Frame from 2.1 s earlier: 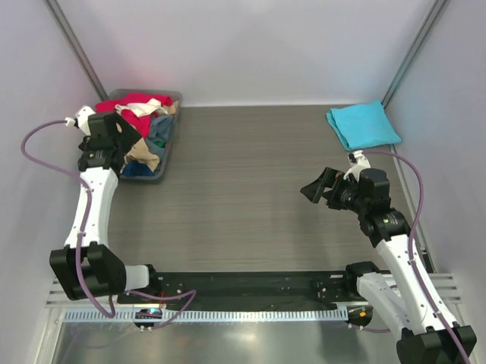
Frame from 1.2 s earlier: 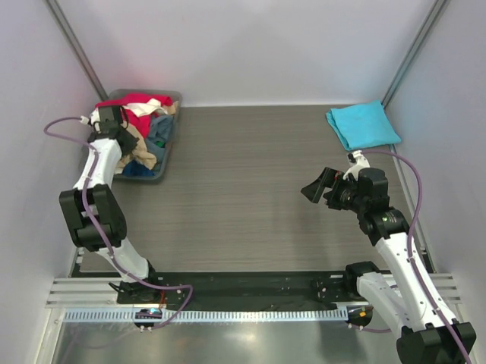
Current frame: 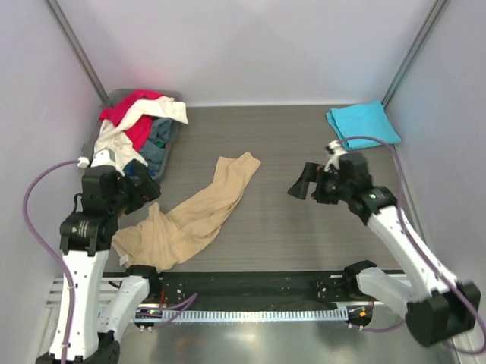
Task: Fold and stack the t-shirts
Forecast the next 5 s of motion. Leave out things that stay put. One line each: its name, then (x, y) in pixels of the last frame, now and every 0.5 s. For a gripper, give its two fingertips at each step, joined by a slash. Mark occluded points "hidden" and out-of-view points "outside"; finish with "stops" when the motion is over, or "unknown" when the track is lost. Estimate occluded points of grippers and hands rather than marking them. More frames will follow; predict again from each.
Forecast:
tan t-shirt: (186, 220) (186, 220) (186, 220) (186, 220) (186, 220) (246, 176) (292, 153) (297, 162) (301, 164) stops
robot's left gripper: (132, 199)/(159, 184) (130, 205)/(158, 193) (131, 208)/(157, 196) (128, 208)/(154, 195) (127, 208)/(153, 195) (127, 208)/(152, 195) (140, 203)/(163, 192) (193, 180)/(216, 174) (244, 155)/(256, 150) (259, 169)/(268, 166) (265, 163)/(266, 163)
robot's right gripper: (288, 192)/(310, 195) (251, 165)/(271, 166) (236, 147)/(252, 146) (209, 164)/(225, 160) (221, 163)/(221, 163) (236, 113)/(236, 112) (314, 206)/(314, 206) (331, 183)/(331, 183) (355, 192)/(355, 192) stops

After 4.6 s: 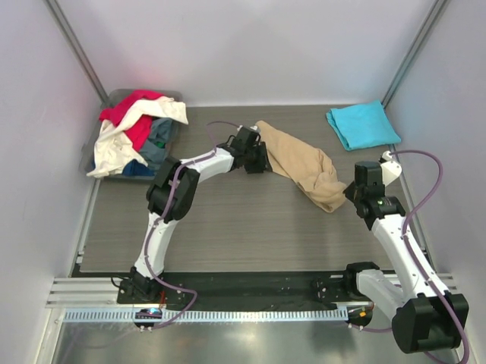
tan t-shirt: (301, 165) (303, 160) (306, 156) (308, 163) (309, 167) (308, 163) (281, 119) (272, 135) (270, 177) (264, 193) (264, 193)
robot's left gripper: (263, 171)/(271, 169) (255, 156)/(255, 156) (221, 99)/(239, 96) (242, 165)/(260, 164) (259, 159)/(268, 157) (266, 160)/(266, 160) (174, 56)/(174, 56) (177, 131)/(177, 131) (181, 151)/(181, 151) (186, 180)/(186, 180) (186, 182)/(186, 182)
robot's right gripper: (353, 190)/(353, 190) (357, 187)/(358, 187) (370, 148)/(370, 148) (357, 168)/(357, 168) (355, 170)/(356, 170) (355, 172)/(355, 172) (389, 109)/(389, 109) (379, 127)/(379, 127) (342, 122)/(359, 137) (307, 185)/(327, 194) (309, 220)/(323, 229)

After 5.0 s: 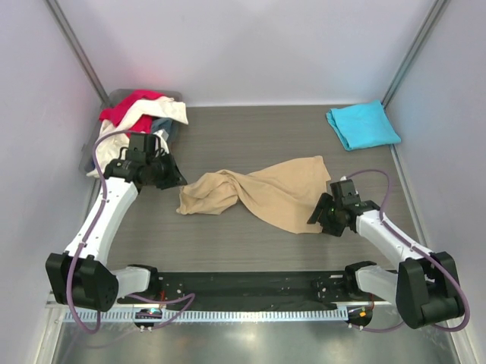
tan t-shirt: (264, 193) (270, 176) (275, 183) (277, 193) stops
robot's left gripper: (186, 182)/(186, 182) (184, 181)/(184, 181) (181, 178)/(181, 178) (179, 182)/(180, 182) (181, 188)/(182, 188) (182, 195)/(182, 195) stops
robot's right gripper: (308, 222)/(323, 230) (311, 202)/(311, 202) (317, 61)/(336, 79) (325, 149)/(347, 164) (295, 212)/(316, 221) (291, 210)/(307, 215) (294, 212)/(302, 213) (303, 211)/(303, 211) (293, 210)/(305, 212) (292, 214)/(302, 216) (299, 213)/(300, 213)

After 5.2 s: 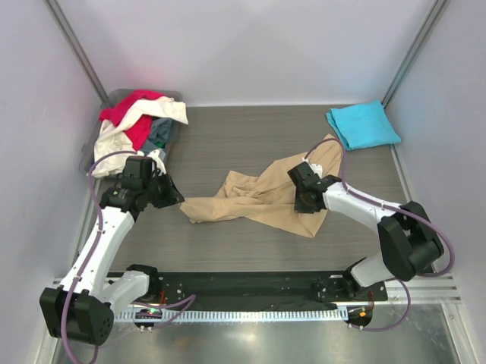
tan t-shirt: (277, 194) (273, 192) (284, 197) (246, 204) (278, 219) (281, 220) (284, 220) (269, 211) (260, 200) stops
robot's left gripper: (183, 198)/(183, 198) (168, 162)/(168, 162) (91, 148)/(91, 148) (135, 63)/(135, 63) (182, 155)/(204, 149) (203, 182)/(223, 178) (215, 197)/(233, 192) (196, 191)/(212, 184) (179, 170)/(196, 163) (196, 211)/(218, 209) (201, 280)/(221, 279)
robot's right gripper: (301, 211)/(301, 211) (335, 153)/(335, 153) (464, 155)/(464, 155) (386, 109)/(387, 109) (321, 140)/(347, 148) (289, 161)/(314, 165) (263, 169)/(286, 171) (239, 161)/(260, 162) (231, 143)/(251, 144) (262, 136)/(286, 137) (319, 191)/(343, 203)

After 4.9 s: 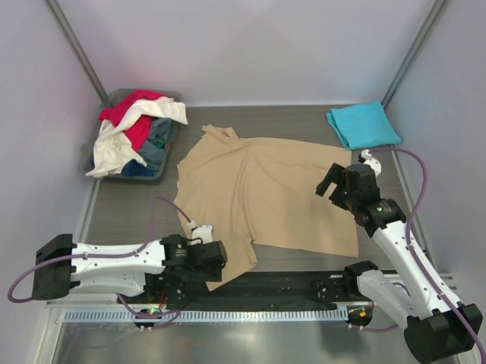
tan t-shirt: (260, 200) (261, 196) (262, 193) (260, 190) (259, 188) (259, 188) (259, 188) (260, 186) (260, 183) stops
robot's left gripper: (199, 277)/(220, 276) (219, 275)/(220, 275) (197, 238)/(197, 238) (197, 228)/(197, 228) (199, 226)/(199, 226) (199, 225)/(200, 225) (199, 225)/(200, 225) (197, 213)/(198, 213) (182, 221)/(182, 221) (188, 209)/(189, 209) (197, 173)/(198, 173)
robot's right gripper: (319, 186)/(343, 199) (320, 206)/(342, 222) (314, 230)/(334, 247) (308, 193)/(329, 205) (326, 210)/(342, 223) (346, 222)/(354, 232) (350, 219)/(351, 220) (358, 199)/(358, 199) (369, 205)/(369, 205) (360, 207)/(360, 207) (354, 200)/(355, 200)

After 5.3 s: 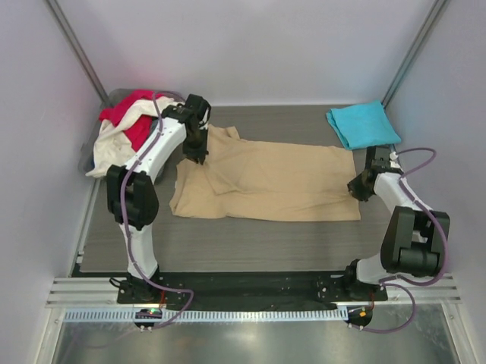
tan t-shirt: (262, 180) (262, 180) (262, 180) (262, 179) (263, 179) (264, 178) (264, 172) (261, 188) (261, 194) stops
robot's left gripper: (199, 162)/(203, 162) (175, 187)/(195, 182) (174, 218)/(192, 207) (185, 214)/(188, 212) (174, 191)/(181, 186) (182, 226)/(197, 216) (189, 191)/(190, 191) (178, 230)/(178, 230) (170, 230)/(178, 222) (197, 148)/(210, 144) (207, 133)/(217, 130)
robot's right gripper: (351, 191)/(355, 196) (353, 182)/(369, 203) (346, 206)/(359, 221) (351, 213)/(351, 213) (363, 184)/(363, 185) (355, 205)/(355, 205) (357, 198)/(357, 198) (356, 218)/(356, 218) (358, 208)/(371, 232) (358, 173)/(372, 194) (343, 170)/(360, 189)

